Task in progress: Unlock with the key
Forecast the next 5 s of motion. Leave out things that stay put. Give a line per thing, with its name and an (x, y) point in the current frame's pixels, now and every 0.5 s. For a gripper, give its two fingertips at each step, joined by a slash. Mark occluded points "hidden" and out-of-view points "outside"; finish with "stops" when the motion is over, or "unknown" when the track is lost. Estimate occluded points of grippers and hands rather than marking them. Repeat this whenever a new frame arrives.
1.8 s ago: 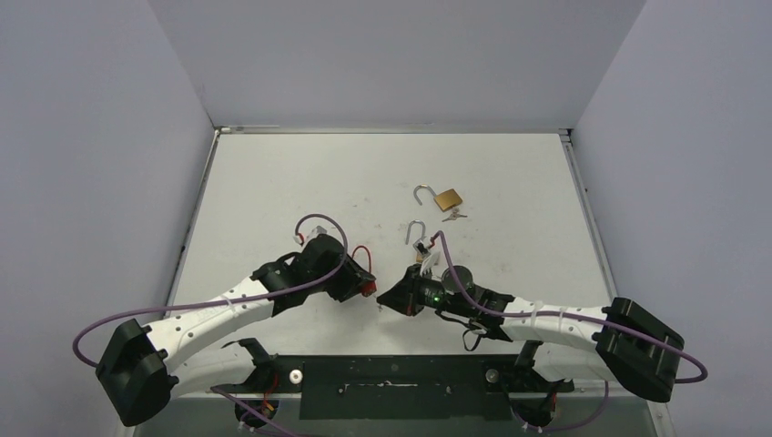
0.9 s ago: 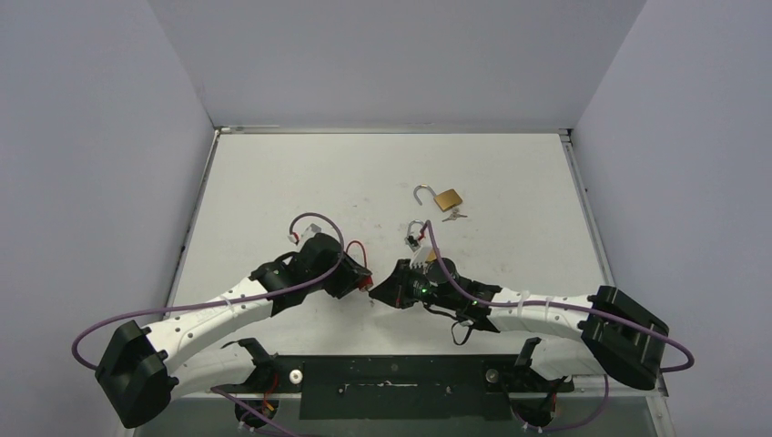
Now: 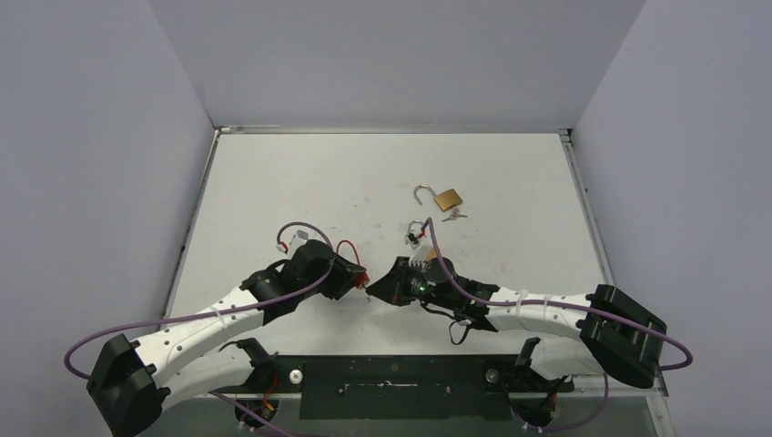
red cable padlock: (359, 274) (350, 270) (352, 270) (353, 268) (355, 267) (353, 266) (350, 264) (350, 261) (355, 260) (359, 252) (347, 241)
small silver keys on ring: (367, 293) (358, 287) (362, 284) (363, 282) (363, 284) (361, 281) (358, 279) (357, 276) (361, 277) (364, 270) (354, 260)
robot's left gripper: (356, 280)/(362, 270) (348, 277)/(354, 267) (349, 276)/(353, 266) (354, 273)/(358, 263) (354, 272)/(358, 263) (353, 272)/(358, 262) (349, 269)/(353, 259) (350, 266)/(355, 257) (351, 267)/(356, 257) (358, 260)/(363, 251) (342, 244)/(349, 236)
robot's right gripper: (368, 289)/(369, 288) (357, 284)/(360, 284) (357, 281)/(360, 281) (362, 271)/(375, 267) (366, 282)/(373, 280) (364, 283)/(367, 282) (359, 278)/(361, 277) (362, 274)/(364, 274) (357, 275)/(361, 274) (372, 277)/(386, 268) (367, 265)/(379, 260)

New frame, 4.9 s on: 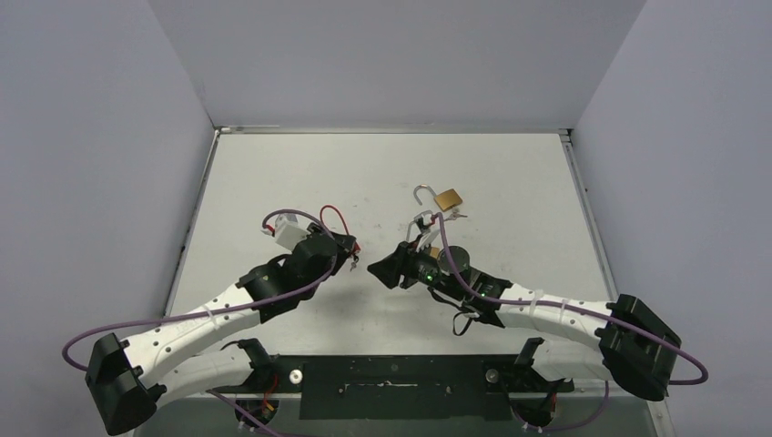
red cable padlock: (349, 241) (337, 234) (335, 232) (332, 230) (333, 228) (342, 220) (349, 216) (360, 227) (374, 235) (384, 245) (387, 248)
small silver keys on ring: (355, 261) (346, 252) (343, 251) (340, 250) (342, 247) (350, 240) (358, 238) (366, 248) (373, 258) hidden hidden
robot's left gripper: (344, 246)/(351, 238) (333, 240)/(341, 232) (331, 236)/(338, 229) (330, 237)/(337, 230) (327, 238)/(334, 230) (345, 224)/(348, 216) (350, 218)/(350, 211) (360, 229)/(363, 224) (373, 234)/(379, 241) (385, 243)/(390, 256) (391, 251)/(395, 265)
robot's right gripper: (369, 267)/(380, 261) (355, 257)/(364, 252) (344, 249)/(349, 246) (341, 249)/(343, 248) (337, 245)/(339, 245) (354, 232)/(354, 233) (358, 226)/(355, 230) (399, 223)/(400, 225) (393, 231)/(413, 210) (390, 249)/(402, 220) (385, 241)/(387, 237)

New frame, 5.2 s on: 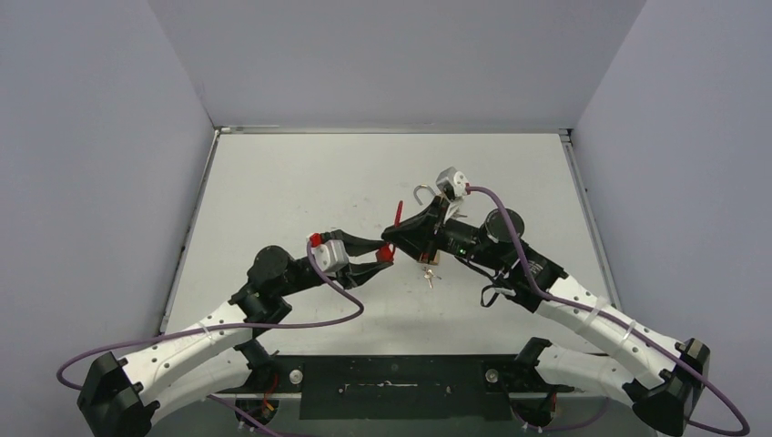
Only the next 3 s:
red cable padlock: (387, 247) (390, 253) (374, 248) (355, 250) (358, 237) (367, 241) (368, 247)
robot's left gripper: (389, 247)/(393, 261) (390, 253)/(394, 266) (371, 249)/(379, 257) (349, 259)/(358, 263) (349, 251)/(360, 252) (361, 246)/(371, 246) (347, 236)/(378, 234)
robot's right gripper: (383, 231)/(385, 228) (397, 222)/(399, 219) (414, 214)/(429, 204) (468, 201)/(500, 201) (451, 206)/(483, 208) (441, 213)/(473, 215) (444, 215)/(483, 219)

